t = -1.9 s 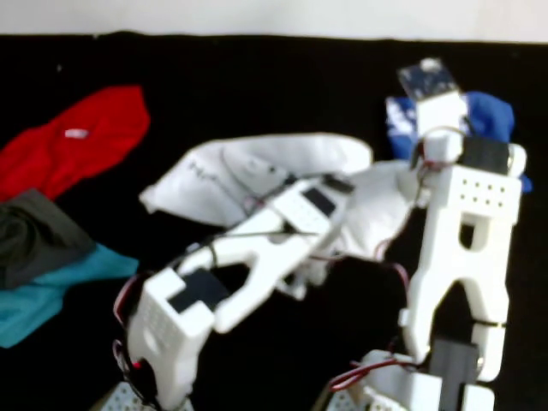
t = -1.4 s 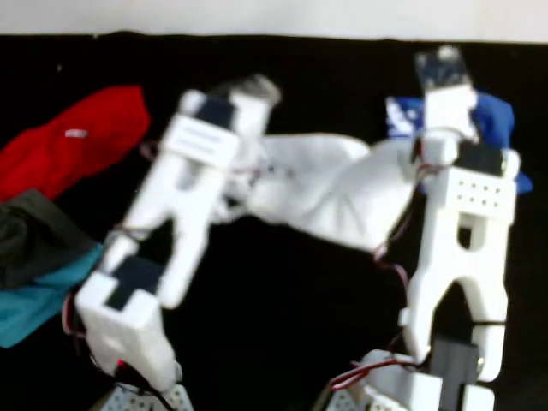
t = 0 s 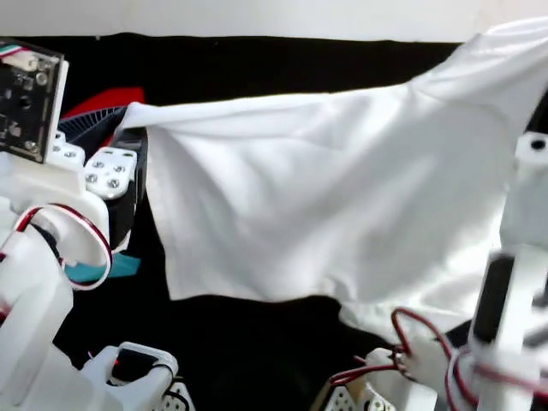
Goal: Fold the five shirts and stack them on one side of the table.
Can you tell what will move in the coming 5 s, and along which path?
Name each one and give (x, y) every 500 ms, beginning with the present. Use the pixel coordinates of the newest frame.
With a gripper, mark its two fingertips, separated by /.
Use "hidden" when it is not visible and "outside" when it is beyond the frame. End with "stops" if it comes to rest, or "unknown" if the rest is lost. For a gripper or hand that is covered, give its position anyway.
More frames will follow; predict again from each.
white printed shirt: (351, 195) (341, 236) (322, 230) (297, 193) (297, 216) (297, 228) (304, 247) (307, 255) (307, 256) (313, 258) (298, 259)
left gripper: (125, 108)/(131, 116) (91, 147)/(99, 155) (105, 139)/(112, 144) (149, 99)/(157, 101) (159, 134)/(167, 136) (152, 152)/(159, 154) (152, 218)/(158, 221) (160, 272)/(166, 276) (159, 271)/(166, 276) (150, 215)/(157, 219) (143, 228)/(165, 248)
right gripper: outside outside outside (389, 57)/(396, 56) (372, 113)/(379, 111) (379, 129)/(386, 127) (386, 212)/(393, 210) (399, 275)/(406, 272) (394, 292)/(401, 289) (407, 261)/(414, 258) (379, 258)/(392, 252)

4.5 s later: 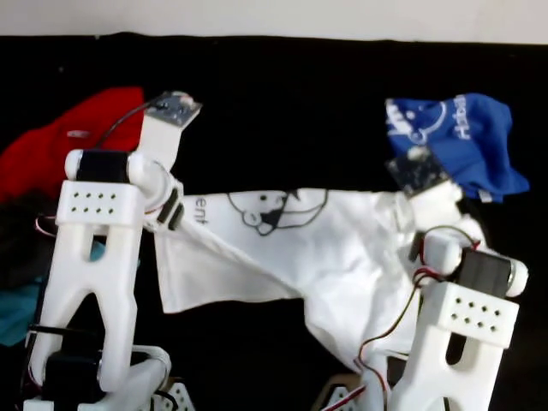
white printed shirt: (313, 258) (298, 259) (292, 259) (297, 258) (294, 254) (281, 241) (273, 236) (265, 231) stops
red shirt: (72, 146) (72, 146) (72, 146) (72, 146) (72, 146) (72, 146) (71, 146) (70, 147) (25, 160) (10, 170) hidden
dark gray shirt: (38, 240) (38, 240) (38, 240) (38, 240) (38, 240) (38, 240) (38, 240) (38, 240) (23, 255) (17, 266) (17, 268)
left gripper: (150, 215)/(157, 219) (143, 228)/(165, 248) (144, 232)/(177, 257) (157, 224)/(194, 238) (167, 213)/(195, 220) (159, 195)/(173, 198) (105, 191)/(120, 191) (52, 187)/(66, 184) outside outside (56, 194)/(86, 192)
right gripper: (407, 261)/(414, 258) (379, 258)/(392, 252) (373, 254)/(391, 246) (397, 228)/(418, 224) (383, 201)/(405, 196) (360, 201)/(380, 194) (359, 177)/(379, 169) (357, 154)/(379, 144) (352, 202)/(373, 191) (345, 264)/(364, 252) (345, 288)/(364, 274)

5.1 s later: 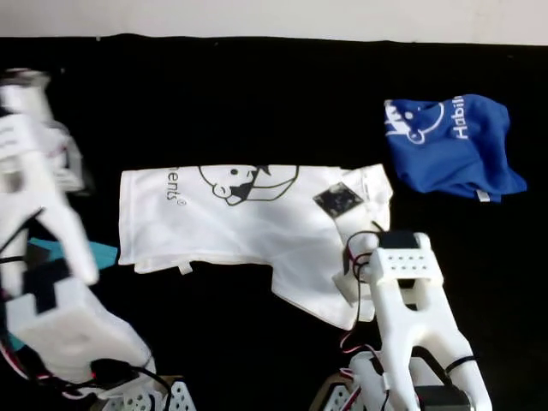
white printed shirt: (264, 230) (265, 231) (265, 231) (269, 229) (271, 227) (271, 227) (267, 223) (262, 216) (257, 209) stops
left gripper: (56, 194)/(86, 192) (120, 240)/(148, 241) (146, 258)/(173, 261) (147, 257)/(174, 260) (145, 254)/(172, 256) (145, 254)/(171, 255) (146, 255)/(172, 255) (146, 254)/(173, 255) stops
right gripper: (345, 290)/(364, 277) (366, 277)/(386, 265) (351, 284)/(370, 271) (355, 280)/(374, 267) (362, 276)/(381, 264) (333, 297)/(351, 282) (323, 284)/(338, 270) (335, 241)/(346, 232) (347, 199)/(355, 194) (354, 181)/(361, 178) (361, 174)/(371, 170)

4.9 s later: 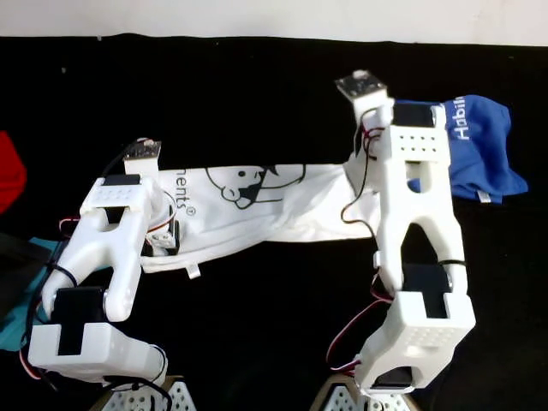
white printed shirt: (257, 209) (257, 209) (258, 210) (258, 210) (258, 210) (256, 209) (218, 206) (228, 199) (273, 195) (287, 199) (289, 199)
left gripper: (146, 253)/(174, 254) (141, 234)/(169, 235) (135, 215)/(164, 215) (128, 209)/(158, 208) (120, 213)/(151, 210) (122, 212)/(143, 209) (95, 199)/(103, 197) (131, 153)/(139, 153) (279, 163)/(287, 166) (331, 187)/(337, 191) (325, 181)/(342, 193)
right gripper: (358, 172)/(366, 169) (375, 180)/(390, 175) (393, 187)/(414, 182) (397, 209)/(420, 203) (393, 241)/(416, 235) (389, 266)/(412, 260) (387, 261)/(410, 258) (404, 291)/(425, 292) (408, 318)/(428, 321) stops

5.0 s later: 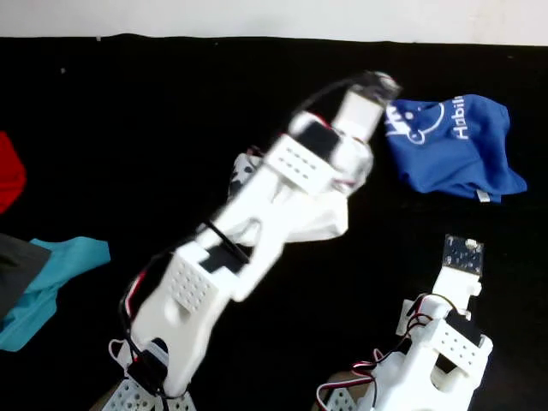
white printed shirt: (289, 199) (291, 203) (294, 207) (297, 211) (292, 200) (289, 196) (289, 196) (289, 196) (289, 196) (289, 196) (292, 192)
left gripper: (325, 181)/(342, 193) (318, 182)/(337, 198) (311, 184)/(332, 203) (304, 186)/(327, 208) (250, 172)/(272, 182) (235, 165)/(259, 172) (192, 191)/(216, 194) (138, 225)/(163, 223) (112, 255)/(135, 249) stops
right gripper: (409, 314)/(429, 319) (409, 314)/(429, 319) (409, 314)/(429, 319) (409, 314)/(429, 319) (409, 314)/(429, 319) (409, 313)/(429, 318) (390, 266)/(413, 269) (367, 208)/(392, 209) (325, 177)/(354, 175) (320, 186)/(339, 183) (330, 179)/(337, 178)

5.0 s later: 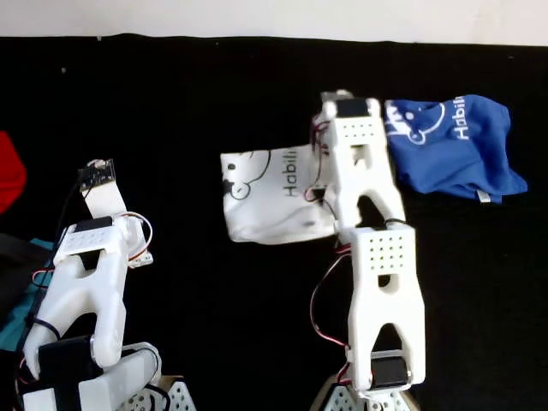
white printed shirt: (292, 192) (384, 133) (430, 149) (448, 141) (452, 146) stops
dark gray shirt: (17, 268) (17, 268) (17, 268) (17, 268) (17, 268) hidden (17, 268) (16, 269) (16, 272) (24, 211) (197, 166)
left gripper: (112, 256)/(135, 250) (112, 256)/(135, 250) (112, 256)/(135, 250) (112, 256)/(135, 250) (112, 256)/(135, 250) (70, 249)/(94, 237) outside outside outside outside (134, 128)/(142, 127)
right gripper: (330, 179)/(337, 178) (407, 96)/(414, 95) (472, 126)/(480, 126) (496, 129)/(504, 131) (494, 144)/(504, 147) (503, 134)/(521, 140) (487, 117)/(508, 121) (449, 116)/(474, 115) (436, 120)/(462, 117) (460, 134)/(487, 133) (459, 175)/(485, 176)

